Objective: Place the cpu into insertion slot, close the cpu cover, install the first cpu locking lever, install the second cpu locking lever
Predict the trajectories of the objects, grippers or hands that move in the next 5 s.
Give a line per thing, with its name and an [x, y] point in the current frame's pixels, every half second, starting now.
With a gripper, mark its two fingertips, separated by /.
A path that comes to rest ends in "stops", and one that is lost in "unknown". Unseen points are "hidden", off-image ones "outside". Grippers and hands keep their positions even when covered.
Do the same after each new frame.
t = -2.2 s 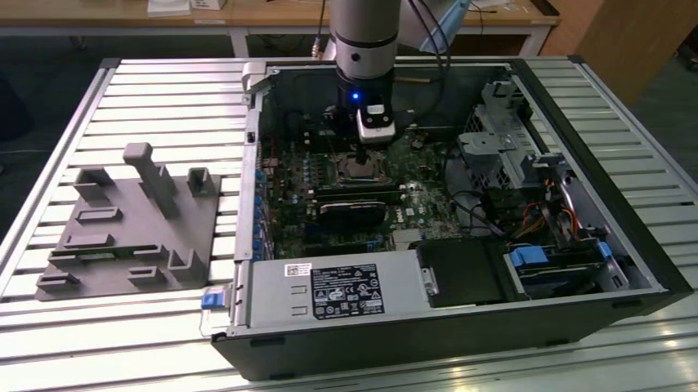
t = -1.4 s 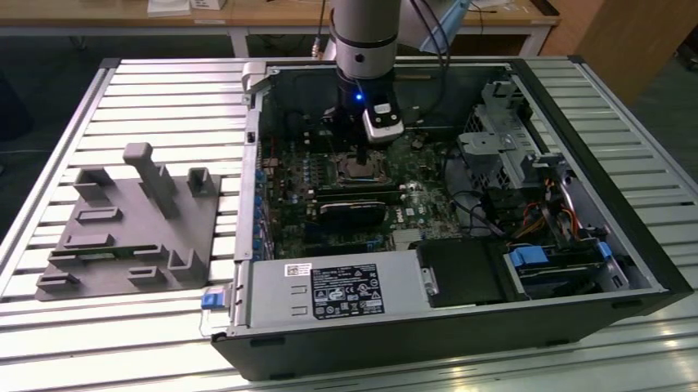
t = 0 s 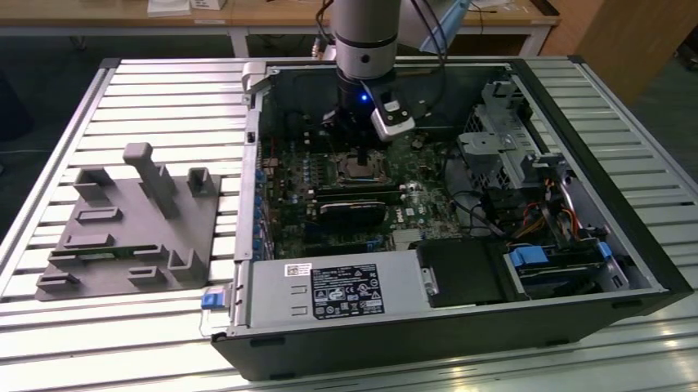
gripper: [362, 167]/[362, 167] [362, 167]/[362, 167] [362, 167]/[362, 167] [362, 167]/[362, 167] [360, 168]/[360, 168] [355, 169]/[355, 169] [352, 170]/[351, 170] stops

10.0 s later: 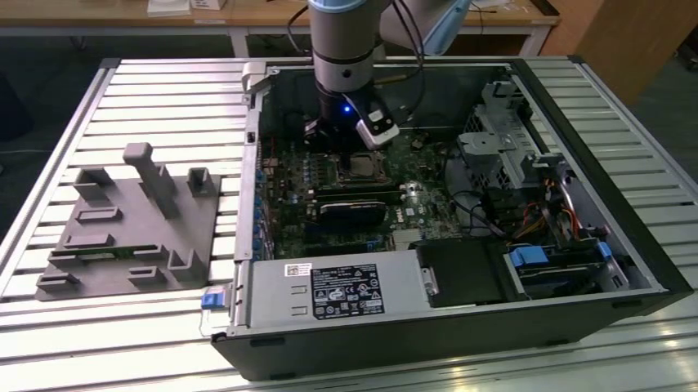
gripper: [346, 170]/[346, 170] [346, 168]/[346, 168] [346, 165]/[346, 165] [347, 165]/[347, 165] [350, 165]/[350, 165] [354, 164]/[354, 164] [359, 164]/[358, 164] [359, 163]/[359, 163] [360, 160]/[359, 160] stops

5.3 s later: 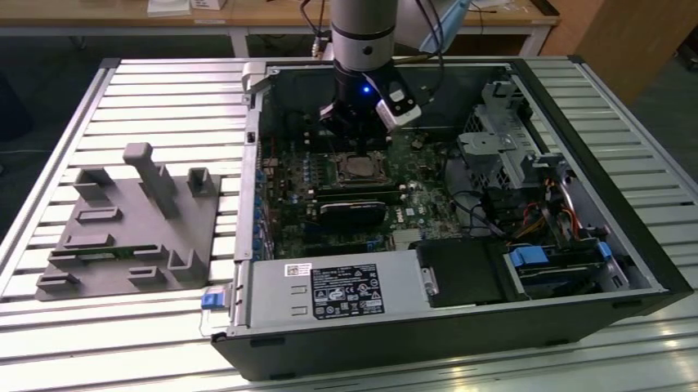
gripper: [360, 157]/[360, 157] [360, 158]/[359, 158] [358, 158]/[358, 158] [357, 158]/[356, 158] [355, 158]/[354, 158] [353, 158]/[352, 158] [350, 158]/[350, 158] [347, 158]/[346, 158] [340, 159]/[339, 159] [333, 159]/[333, 159] [328, 159]/[328, 159]

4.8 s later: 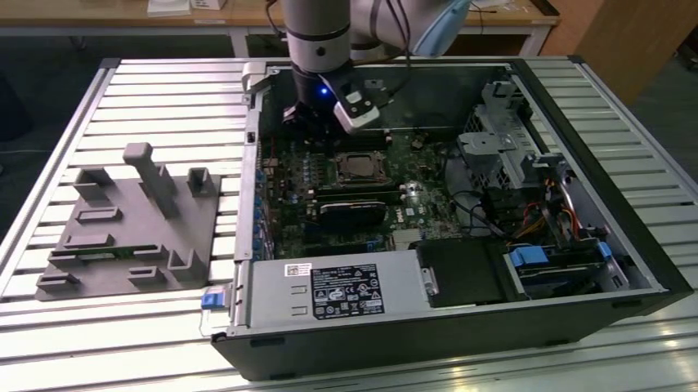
metal CPU locking lever: [330, 145] [330, 145] [330, 145] [330, 145] [332, 144] [336, 143] [348, 144] [353, 145] stops
gripper: [330, 159]/[330, 159] [326, 158]/[325, 158] [322, 152]/[322, 152] [319, 146]/[319, 146] [319, 144]/[319, 144] [324, 143]/[324, 143] [333, 143]/[333, 143] [343, 143]/[343, 143] [345, 143]/[345, 143] [347, 144]/[347, 144] [351, 146]/[350, 146]

